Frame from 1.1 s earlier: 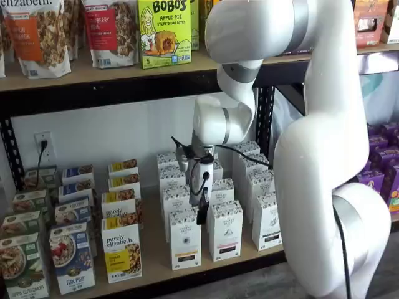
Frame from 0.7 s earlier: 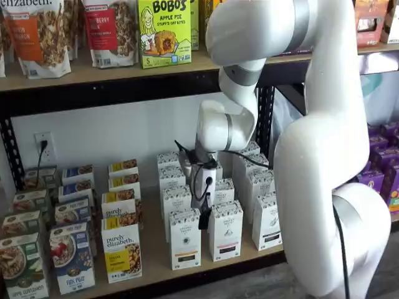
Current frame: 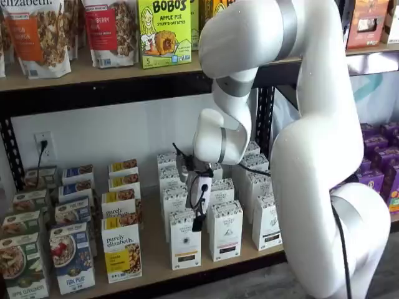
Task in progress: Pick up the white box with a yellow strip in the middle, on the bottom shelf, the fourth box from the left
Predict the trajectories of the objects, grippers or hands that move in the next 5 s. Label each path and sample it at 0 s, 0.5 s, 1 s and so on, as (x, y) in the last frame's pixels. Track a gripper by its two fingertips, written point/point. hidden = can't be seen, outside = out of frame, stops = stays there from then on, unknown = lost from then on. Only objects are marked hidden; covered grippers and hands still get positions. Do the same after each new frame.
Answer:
gripper: (197, 228)/(190, 208) (195, 225)/(189, 205) (194, 223)/(188, 204) (192, 222)/(187, 203) (193, 222)/(188, 204) (194, 225)/(188, 208) (193, 229)/(187, 211) (193, 230)/(188, 214) stops

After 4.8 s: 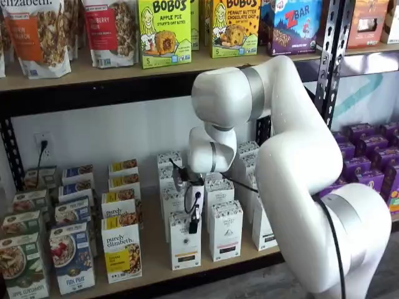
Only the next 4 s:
white box with yellow strip: (185, 239) (185, 239) (186, 240) (186, 241) (188, 245) (190, 250) (194, 255) (198, 258) (201, 259)
gripper: (192, 229)/(188, 215) (192, 228)/(189, 217) (193, 228)/(189, 218) (193, 229)/(189, 218) (194, 231)/(190, 221) (196, 236)/(193, 225) (200, 241)/(196, 228) (204, 242)/(200, 229) (211, 245)/(206, 231)

